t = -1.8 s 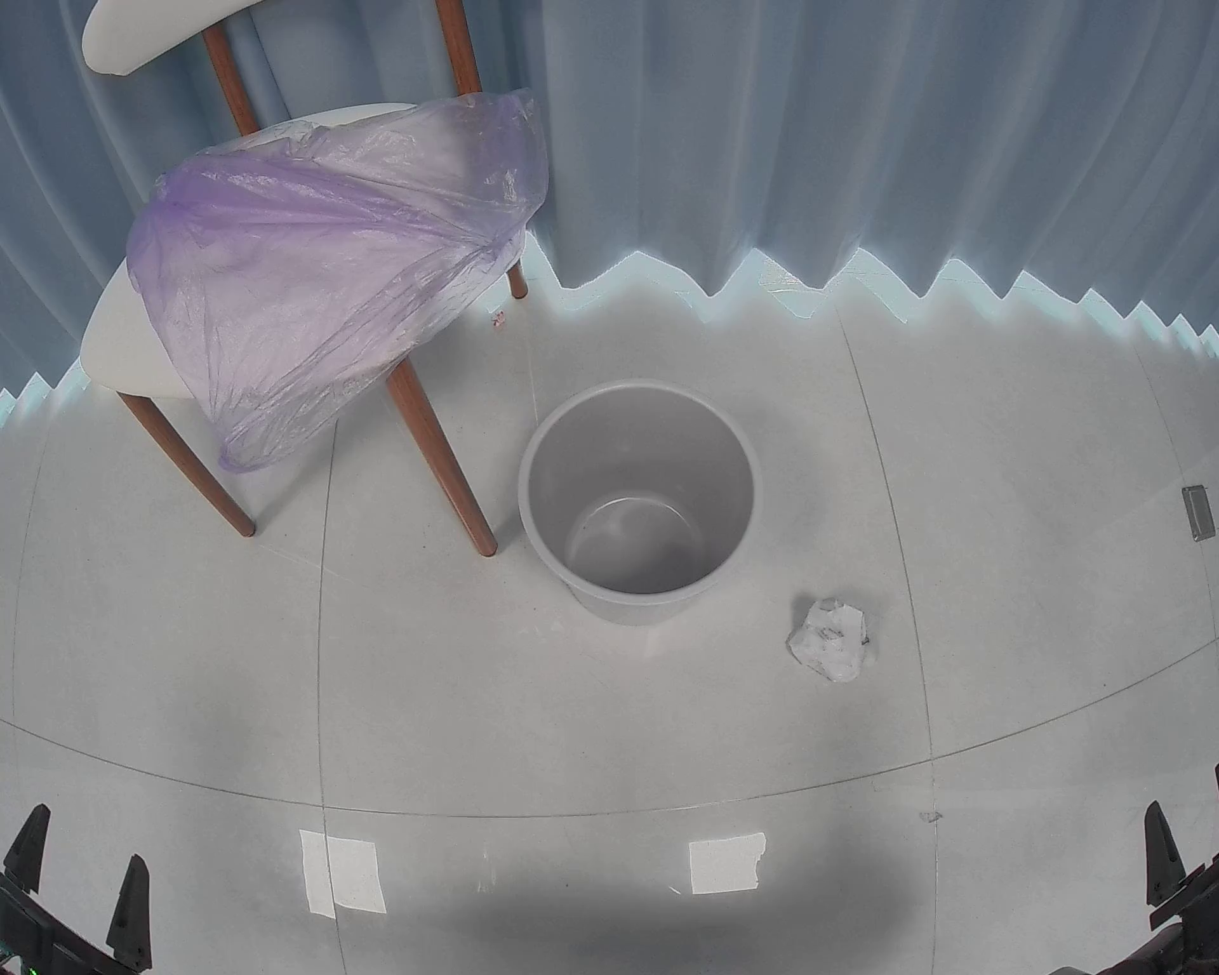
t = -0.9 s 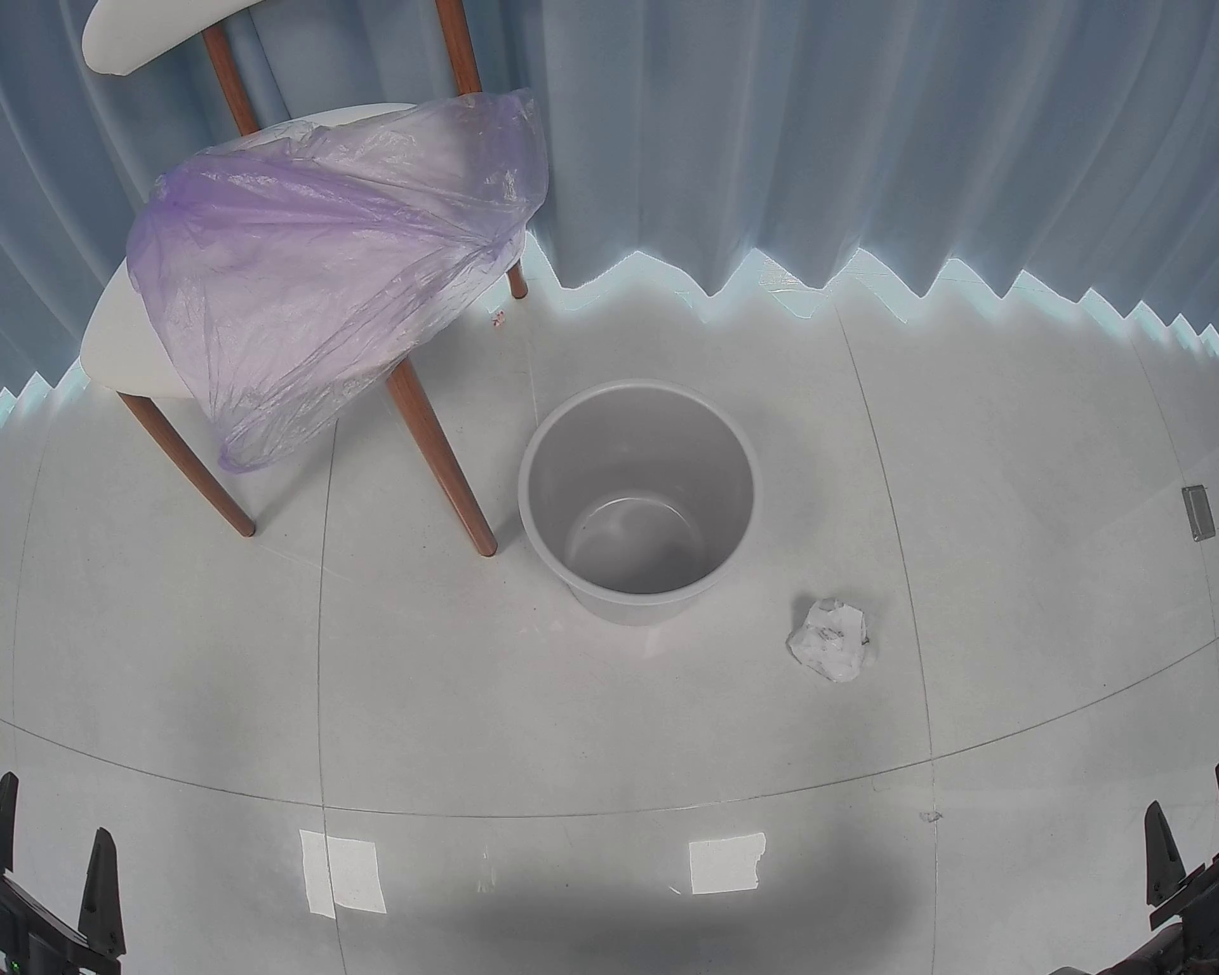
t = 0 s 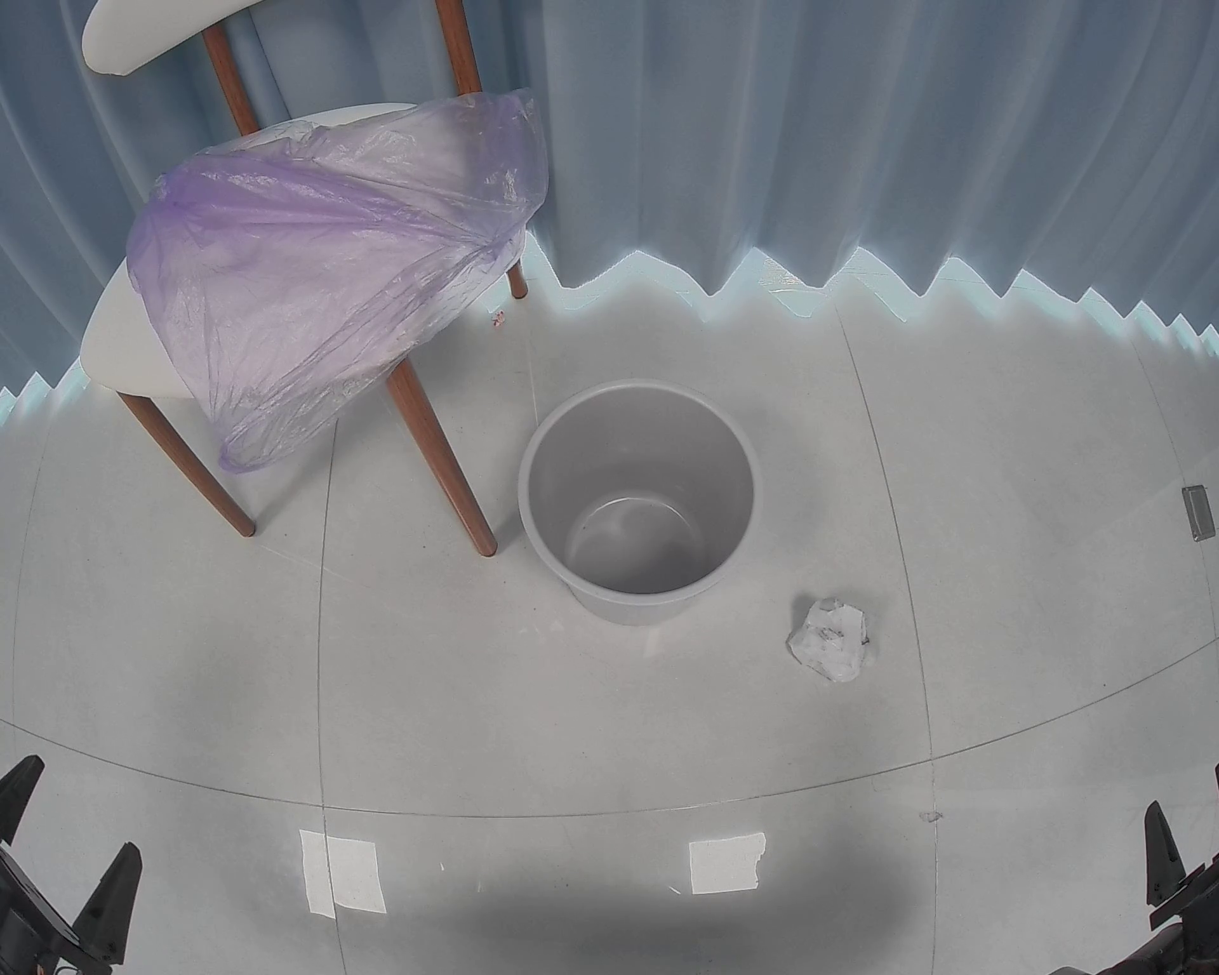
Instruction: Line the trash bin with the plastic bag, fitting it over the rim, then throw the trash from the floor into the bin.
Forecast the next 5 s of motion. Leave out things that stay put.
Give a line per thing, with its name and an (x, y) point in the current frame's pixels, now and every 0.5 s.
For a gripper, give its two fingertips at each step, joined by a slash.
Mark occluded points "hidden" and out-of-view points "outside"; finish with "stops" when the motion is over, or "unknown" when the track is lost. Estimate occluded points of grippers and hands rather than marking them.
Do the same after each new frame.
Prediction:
white chair with wooden legs: (290, 251) (290, 251) (290, 251) (290, 251) (290, 251) (290, 251) (290, 251) (290, 251) (290, 251) (288, 251) (265, 259)
robot's left gripper: (41, 759)/(132, 846) (59, 709)/(144, 806) (89, 577)/(170, 661) (171, 467)/(266, 547) (256, 340)/(358, 408) (305, 278)/(401, 350) (334, 261)/(429, 341) (353, 298)/(446, 377) (343, 297)/(435, 368) (379, 334)/(388, 341) (327, 344)/(332, 347)

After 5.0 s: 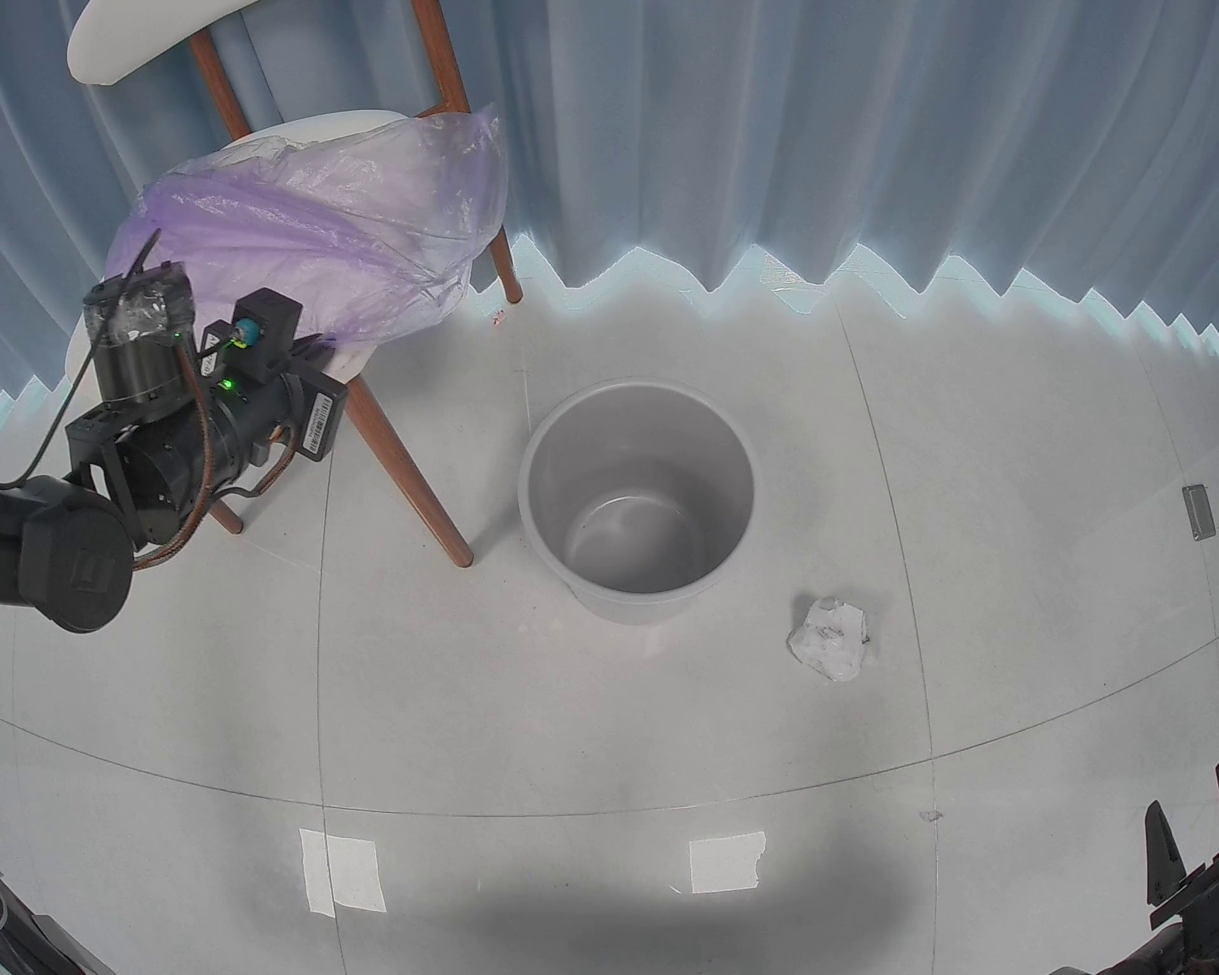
purple plastic bag: (305, 259) (312, 246) (324, 244) (336, 242) (349, 240) (415, 243) (523, 276) (602, 319) (671, 329) (729, 344) (765, 344)
robot's left gripper: (327, 344)/(332, 347) (328, 316)/(333, 318) (338, 282)/(342, 281) (356, 224)/(359, 221) (336, 211)/(339, 207) (433, 221)/(436, 217) (536, 168)/(539, 163) (631, 193)/(635, 188) (669, 173)/(674, 166) (666, 198)/(670, 194) (621, 139)/(624, 133)

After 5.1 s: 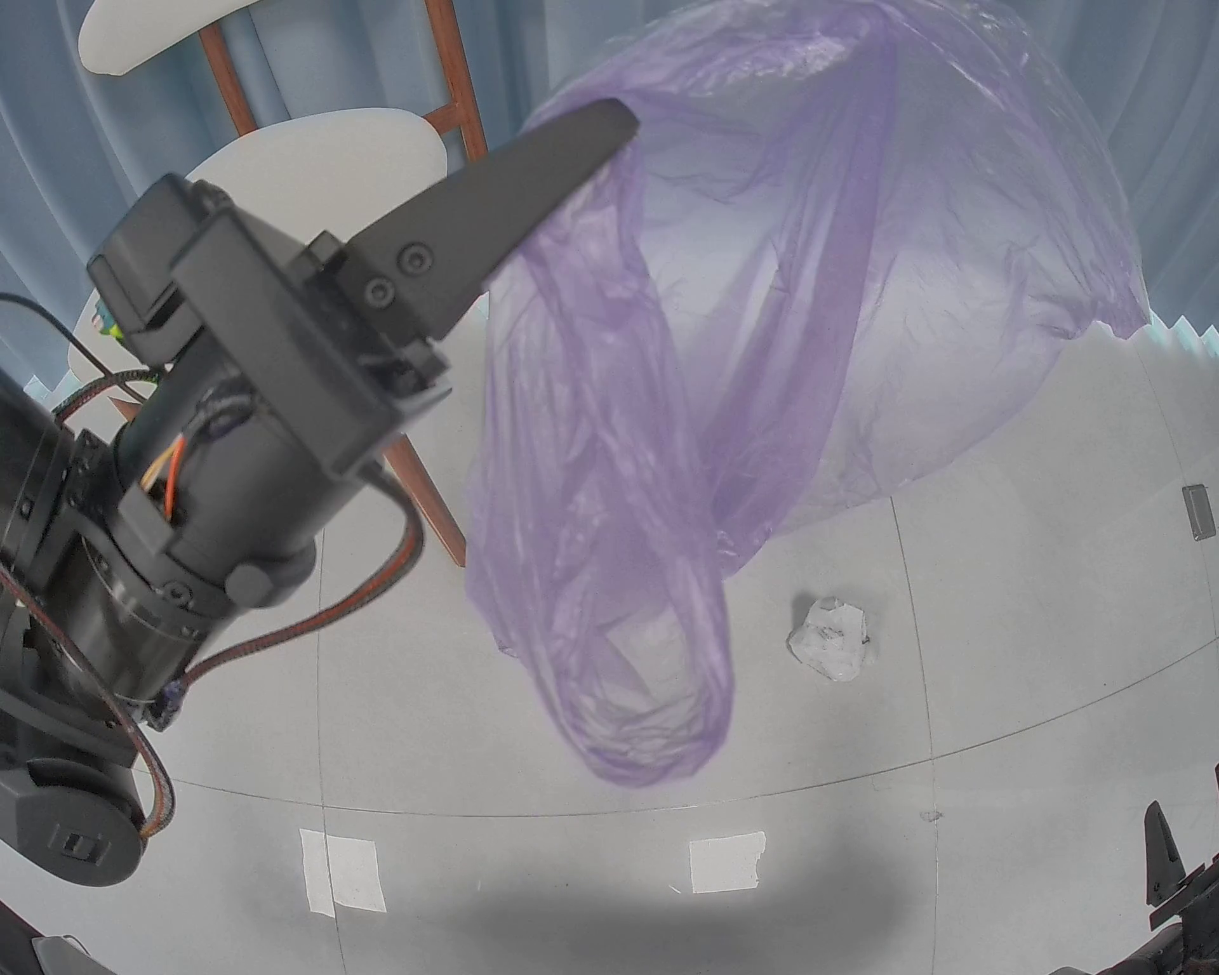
purple plastic bag: (771, 335) (724, 316) (672, 282) (640, 274) (630, 299) (642, 328) (710, 358) (718, 370) (710, 379) (707, 395) (723, 438)
white chair with wooden legs: (270, 255) (270, 255) (270, 255) (270, 255) (270, 255) (270, 255) (270, 255) (270, 255) (270, 256) (266, 268) (254, 305)
robot's left gripper: (613, 117)/(616, 111) (591, 112)/(594, 106) (572, 111)/(575, 105) (552, 135)/(554, 130) (559, 166)/(561, 161) (589, 221)/(592, 218) (684, 220)/(688, 217) (627, 286)/(630, 283) (618, 289)/(620, 287) (617, 291)/(619, 288) (639, 304)/(641, 302)

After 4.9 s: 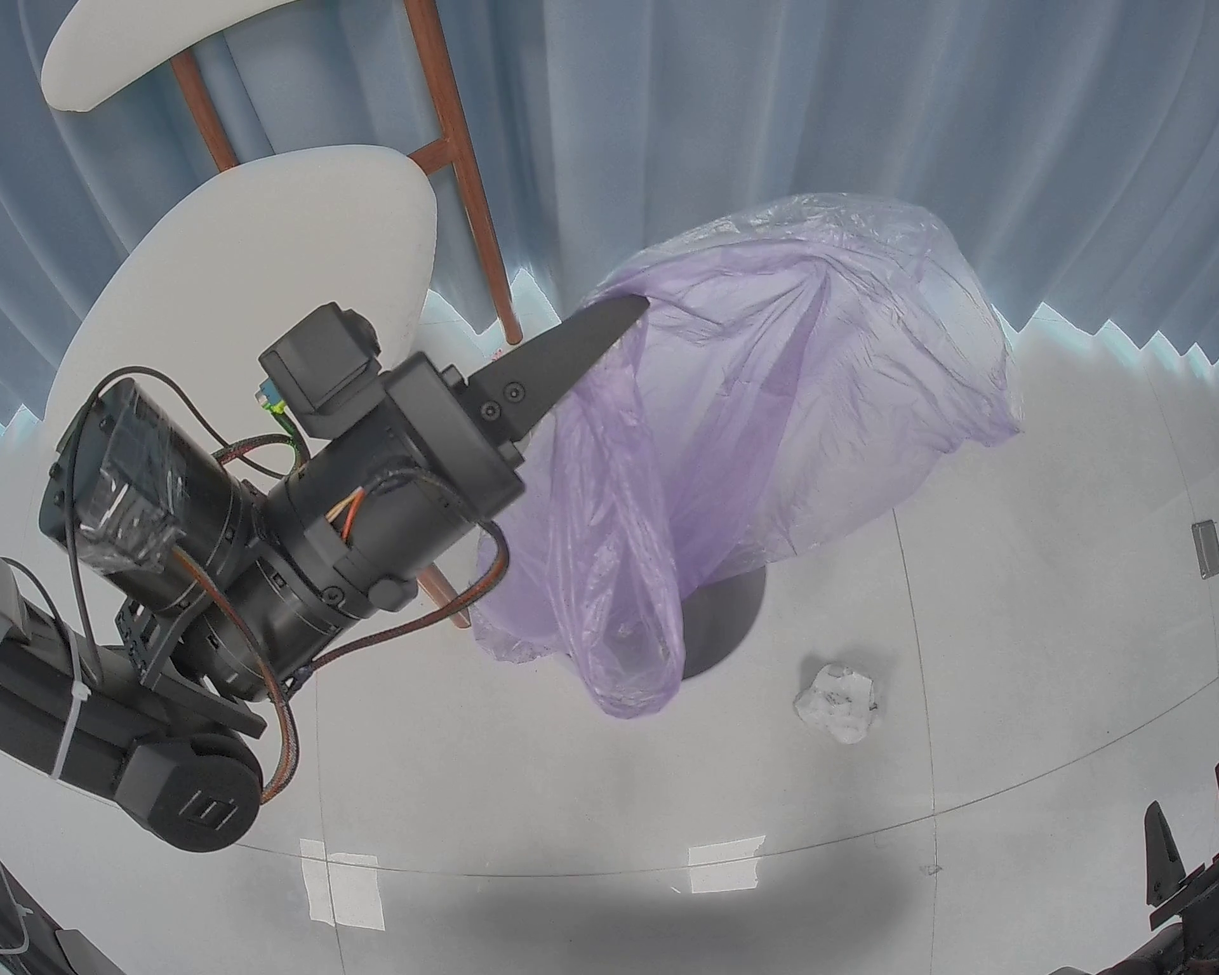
purple plastic bag: (724, 436) (722, 446) (739, 463) (750, 478) (747, 484) (733, 496) (721, 509) (712, 501) (693, 508) (688, 529) (691, 531)
robot's left gripper: (634, 305)/(637, 303) (679, 327)/(682, 325) (726, 363)/(730, 362) (752, 377)/(756, 376) (699, 393)/(702, 392) (685, 459)/(689, 458) (658, 456)/(662, 455) (638, 449)/(642, 447) (620, 480)/(624, 479) (615, 513)/(620, 513) (614, 510)/(618, 510)

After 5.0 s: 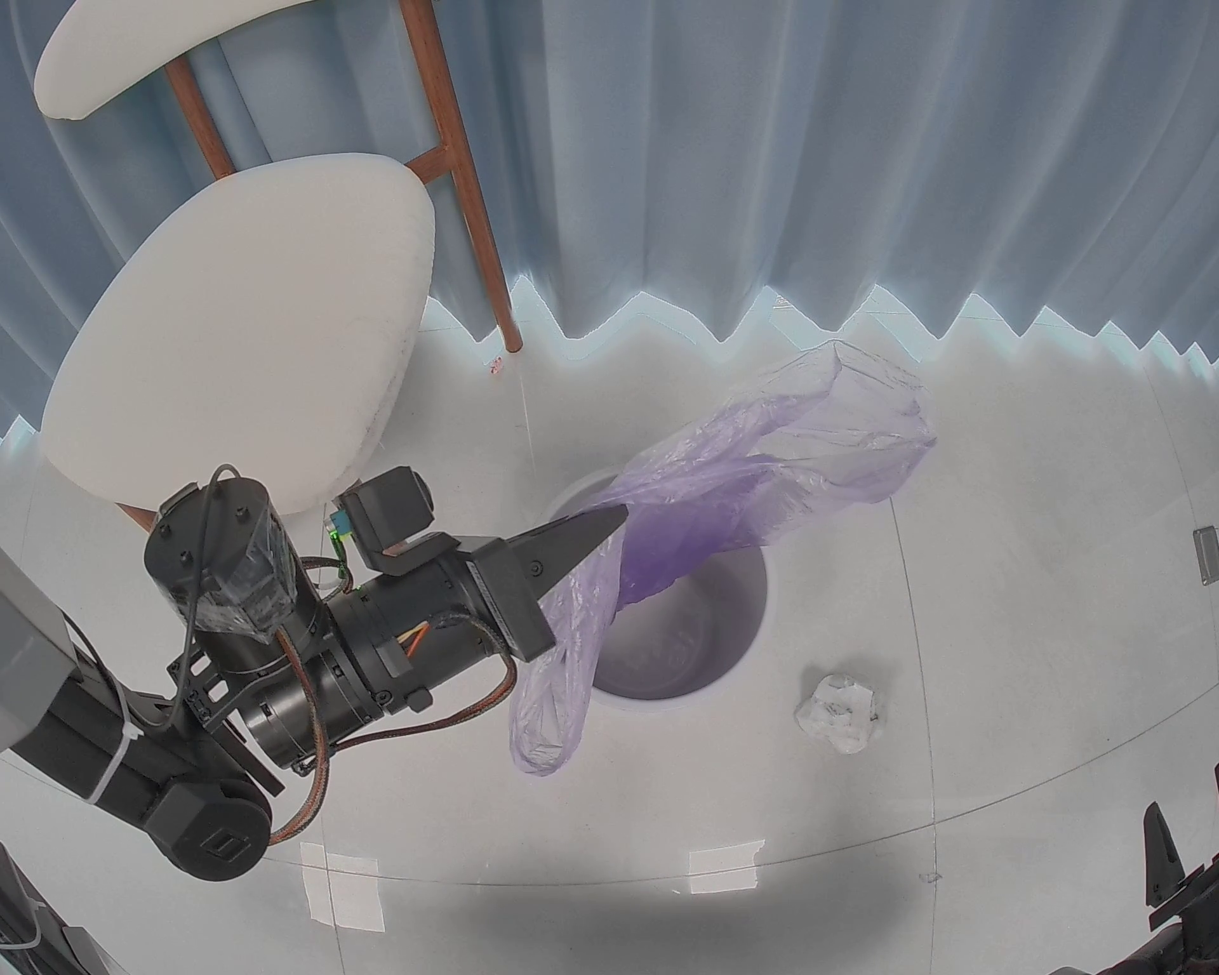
purple plastic bag: (691, 531) (700, 522) (707, 510) (712, 505) (709, 497) (703, 484) (688, 474) (676, 467) (677, 471) stops
robot's left gripper: (614, 510)/(618, 510) (620, 499)/(624, 499) (630, 489)/(634, 489) (638, 484)/(642, 484) (627, 474)/(631, 474) (620, 459)/(624, 458) (602, 451)/(606, 450) (589, 455)/(593, 454) (588, 458)/(592, 457) (592, 466)/(596, 465) (592, 468)/(596, 468)
robot's right gripper: (1153, 809)/(1217, 772) (1161, 801)/outside (1192, 770)/outside (1186, 737)/(1202, 727) (1155, 665)/(1168, 677) (1085, 602)/(1100, 623) (1035, 569)/(1049, 596) (1038, 566)/(1044, 605) (992, 564)/(1011, 609) (951, 547)/(982, 607) (923, 533)/(960, 604)

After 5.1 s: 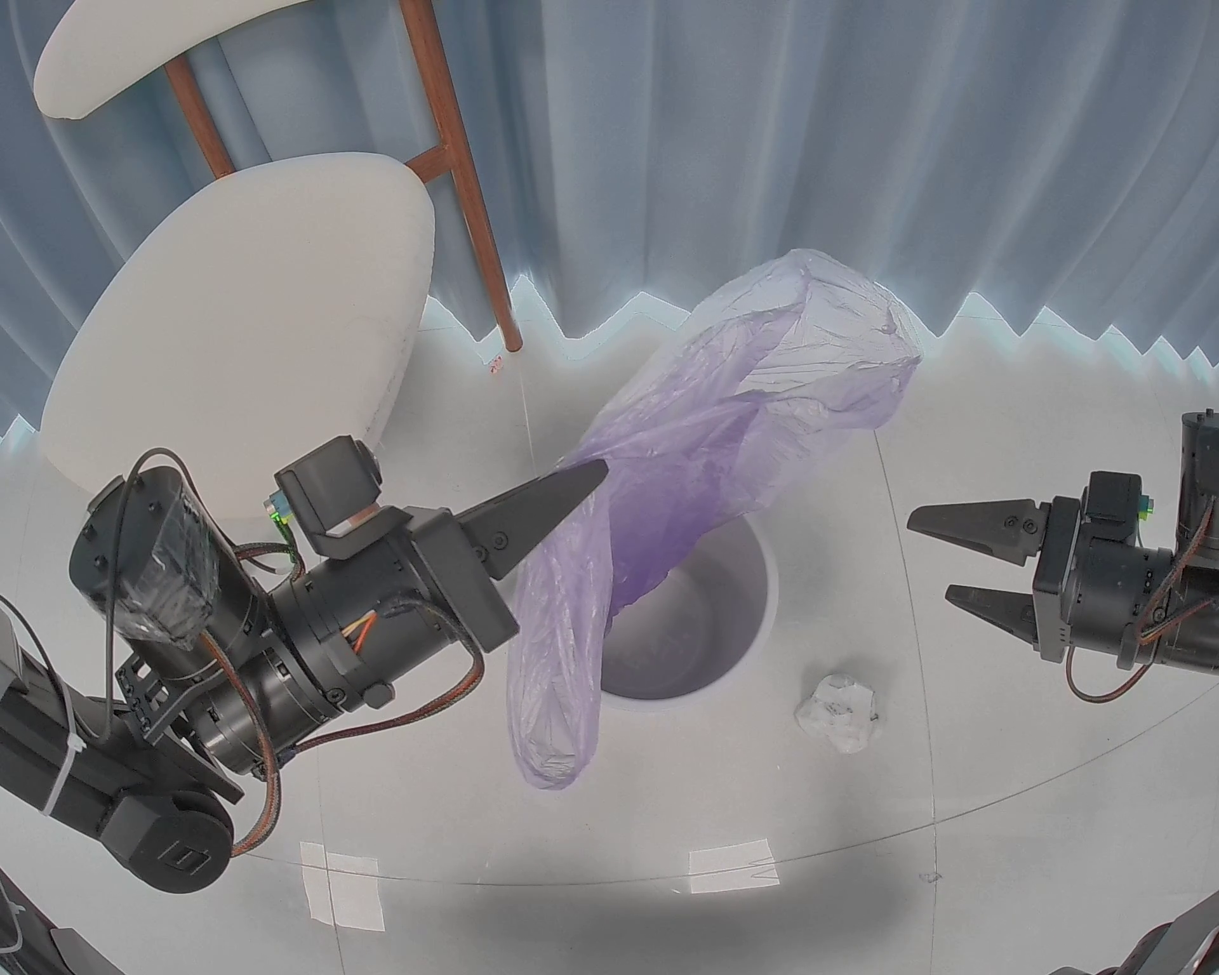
purple plastic bag: (682, 480) (680, 480) (684, 484) (685, 530) (704, 560) (711, 570) (714, 571) (716, 572) (716, 569) (711, 580) (709, 587)
robot's left gripper: (593, 469)/(597, 468) (594, 473)/(598, 473) (595, 474)/(599, 474) (612, 534)/(616, 535) (632, 578)/(636, 579) (630, 576)/(634, 578) (625, 569)/(629, 570) (624, 579)/(628, 581) (625, 600)/(630, 601) (624, 610)/(629, 611) (632, 622)/(636, 623)
robot's right gripper: (915, 531)/(952, 602) (891, 554)/(933, 623) (878, 546)/(923, 615) (910, 479)/(939, 559) (902, 470)/(929, 553) (875, 514)/(908, 589) (872, 576)/(875, 582) (857, 589)/(859, 592) (833, 571)/(835, 574) (806, 625)/(809, 628) (809, 640)/(811, 643)

